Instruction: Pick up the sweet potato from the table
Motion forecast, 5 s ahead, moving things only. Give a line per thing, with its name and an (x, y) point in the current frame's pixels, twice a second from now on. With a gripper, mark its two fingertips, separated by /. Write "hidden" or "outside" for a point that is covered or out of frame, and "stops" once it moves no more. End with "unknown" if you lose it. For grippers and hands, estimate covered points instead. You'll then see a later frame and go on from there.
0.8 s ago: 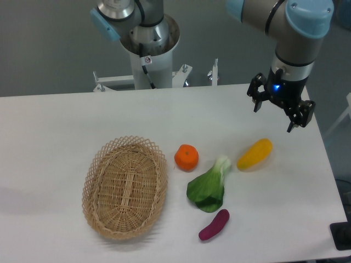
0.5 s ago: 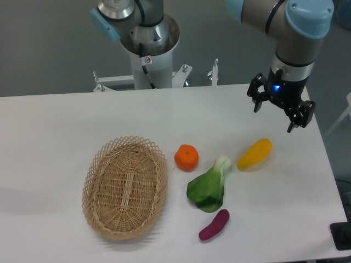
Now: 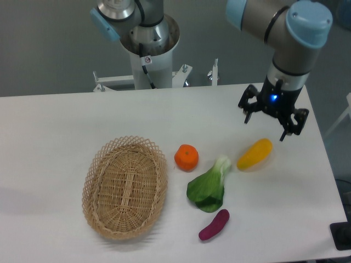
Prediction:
purple sweet potato: (215, 226) (215, 226) (215, 226) (215, 226) (215, 226) (219, 229) (224, 229) (219, 201) (213, 174) (209, 152) (211, 151)
gripper: (280, 136)/(248, 120) (264, 183)/(232, 170) (251, 213)/(221, 200) (237, 229)/(209, 215) (236, 229)/(208, 215) (228, 228)/(219, 223) (231, 228)/(224, 224) (234, 202)/(225, 197) (213, 160)/(205, 156) (218, 150)/(210, 145) (221, 150)/(213, 145)

